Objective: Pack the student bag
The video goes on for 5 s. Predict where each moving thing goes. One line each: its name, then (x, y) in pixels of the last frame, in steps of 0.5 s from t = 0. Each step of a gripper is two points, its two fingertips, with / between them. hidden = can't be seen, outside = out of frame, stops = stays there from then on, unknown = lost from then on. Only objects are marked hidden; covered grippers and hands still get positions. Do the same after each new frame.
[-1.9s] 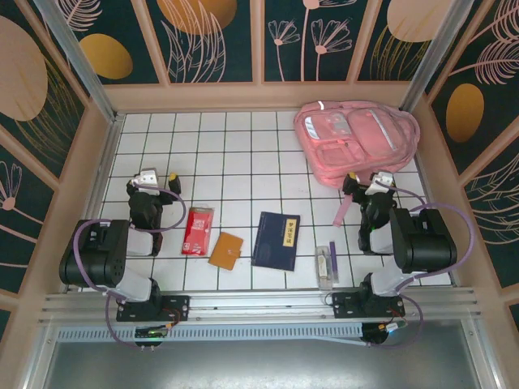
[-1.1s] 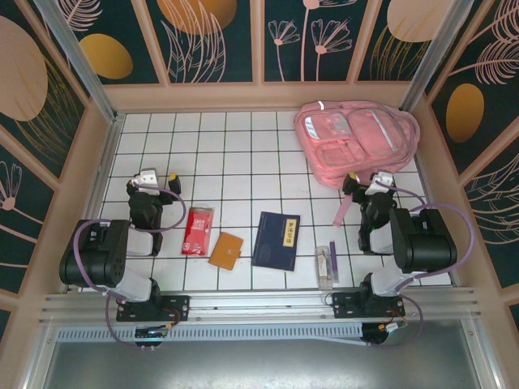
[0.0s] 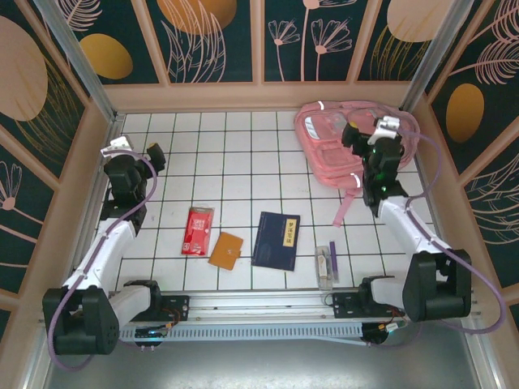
pink backpack: (356, 141) (356, 141) (354, 138) (346, 138) (341, 139) (326, 144) (321, 145) (278, 148) (260, 151) stops
robot's left gripper: (121, 158)/(150, 146) (145, 186)/(171, 175) (155, 205)/(180, 194) (163, 206)/(185, 193) (183, 199)/(201, 189) (184, 201)/(203, 189) (181, 201)/(199, 189) (182, 209)/(200, 195) (191, 200)/(208, 186) (218, 191)/(234, 178) (194, 180)/(213, 164)
robot's right gripper: (353, 125)/(383, 131) (324, 168)/(343, 169) (320, 164)/(325, 163) (265, 164)/(268, 164) (318, 169)/(333, 173) (278, 176)/(281, 176) (322, 162)/(337, 166) (265, 170)/(272, 171) (269, 161)/(281, 162) (278, 183)/(293, 184) (277, 188)/(281, 189)

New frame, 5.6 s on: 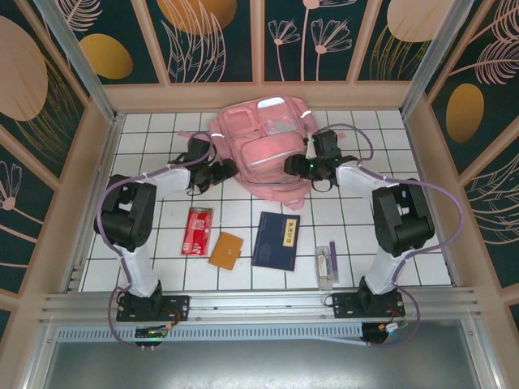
pink backpack: (264, 148) (264, 147) (265, 147) (265, 147) (265, 147) (264, 147) (264, 147) (263, 147) (248, 154) (239, 156) (236, 156)
robot's left gripper: (213, 182)/(233, 172) (208, 185)/(229, 173) (188, 177)/(210, 165) (209, 170)/(228, 160) (221, 162)/(221, 162) (211, 162)/(221, 154) (198, 154)/(213, 144) (202, 156)/(212, 149) (195, 151)/(195, 151) (184, 134)/(195, 128) (197, 163)/(210, 157)
robot's right gripper: (286, 168)/(299, 171) (252, 175)/(265, 175) (254, 177)/(254, 177) (250, 155)/(251, 155) (242, 171)/(251, 167) (237, 194)/(247, 185) (245, 182)/(246, 182) (245, 174)/(245, 174) (244, 166)/(254, 156) (284, 165)/(294, 167) (231, 187)/(236, 188)

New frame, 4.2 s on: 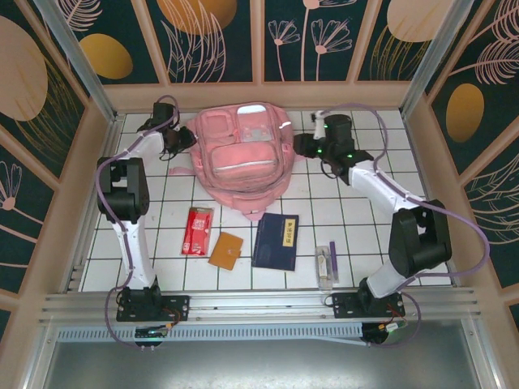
pink backpack: (241, 156) (238, 156) (234, 156) (234, 156) (232, 155) (230, 157) (230, 157) (228, 157) (227, 157) (232, 158) (234, 159)
robot's left gripper: (187, 144)/(192, 142) (187, 143)/(200, 138) (205, 163)/(220, 161) (257, 161)/(274, 163) (261, 164)/(261, 164) (250, 159)/(250, 159) (244, 159)/(263, 160) (252, 165)/(252, 165) (241, 146)/(241, 146) (245, 145)/(245, 145) (247, 144)/(247, 144)
robot's right gripper: (294, 141)/(307, 140) (269, 178)/(273, 179) (243, 179)/(248, 181) (342, 147)/(350, 152) (333, 153)/(341, 156) (292, 168)/(298, 162) (296, 170)/(301, 162) (297, 168)/(302, 159) (291, 171)/(294, 162) (278, 165)/(282, 157) (283, 165)/(287, 156)

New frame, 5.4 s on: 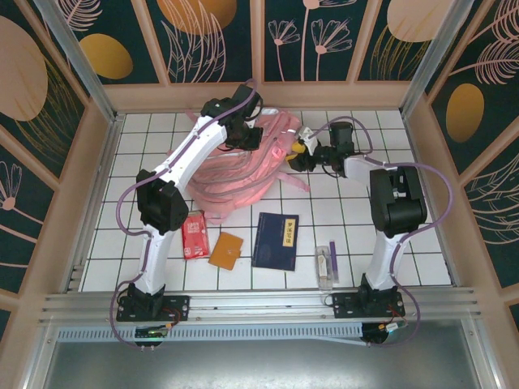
pink backpack: (237, 160) (238, 160) (240, 156) (242, 153) (243, 153) (244, 153) (244, 154) (244, 154) (242, 154) (246, 157) (250, 157)
robot's left gripper: (252, 146)/(252, 146) (252, 143)/(252, 143) (251, 137)/(251, 137) (252, 133)/(252, 133) (253, 132)/(253, 132) (254, 134)/(254, 134) (252, 134)/(252, 134) (253, 134)/(253, 134) (252, 132)/(252, 132) (256, 136)/(257, 136) (266, 145)/(266, 145)
robot's right gripper: (285, 159)/(291, 149) (286, 168)/(289, 159) (287, 166)/(292, 159) (286, 167)/(289, 164) (290, 172)/(290, 172) (290, 162)/(293, 156) (291, 162)/(291, 162) (290, 159)/(295, 151) (290, 157)/(290, 157) (282, 174)/(282, 174) (257, 196)/(257, 195)

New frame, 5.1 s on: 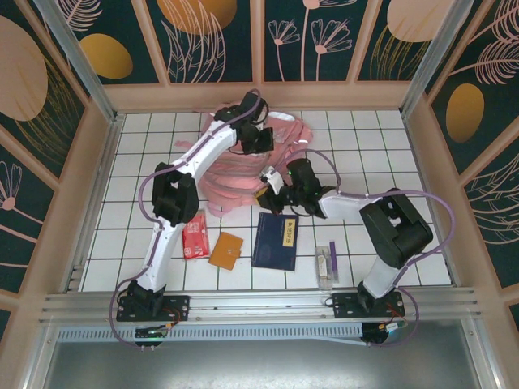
robot's left gripper: (269, 149)/(269, 149) (244, 160)/(256, 158) (250, 199)/(264, 197) (249, 203)/(261, 201) (254, 199)/(254, 199) (246, 200)/(255, 199) (258, 206)/(270, 202) (257, 203)/(265, 199) (255, 198)/(255, 197) (257, 196)/(267, 194) (261, 197)/(272, 194)
robot's right gripper: (255, 199)/(255, 199) (252, 196)/(261, 195) (269, 190)/(279, 199) (262, 190)/(264, 193) (265, 190)/(266, 190) (269, 189)/(271, 191) (269, 189)/(269, 189) (271, 190)/(271, 190) (274, 191)/(274, 191) (278, 187)/(286, 197) (288, 180)/(296, 190)

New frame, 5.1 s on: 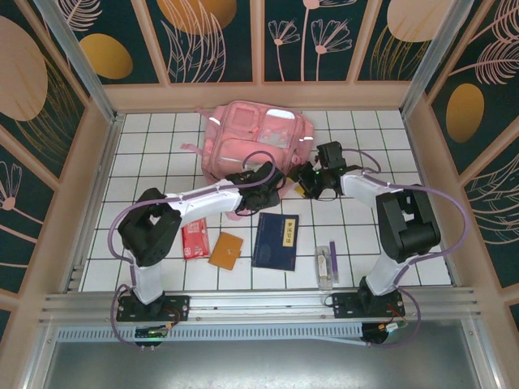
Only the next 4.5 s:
robot's left gripper: (260, 200)/(272, 197) (264, 197)/(264, 197) (253, 195)/(253, 195) (228, 186)/(228, 186) (216, 185)/(231, 186) (220, 193)/(231, 201) (218, 187)/(228, 200) (222, 188)/(228, 197) (223, 186)/(229, 198) (229, 190)/(231, 194)
robot's right gripper: (288, 179)/(295, 189) (283, 179)/(291, 189) (279, 186)/(279, 186) (297, 171)/(304, 178) (278, 173)/(289, 168) (261, 194)/(262, 183) (260, 196)/(260, 196) (257, 194)/(257, 194) (263, 201)/(262, 201) (260, 202)/(260, 202)

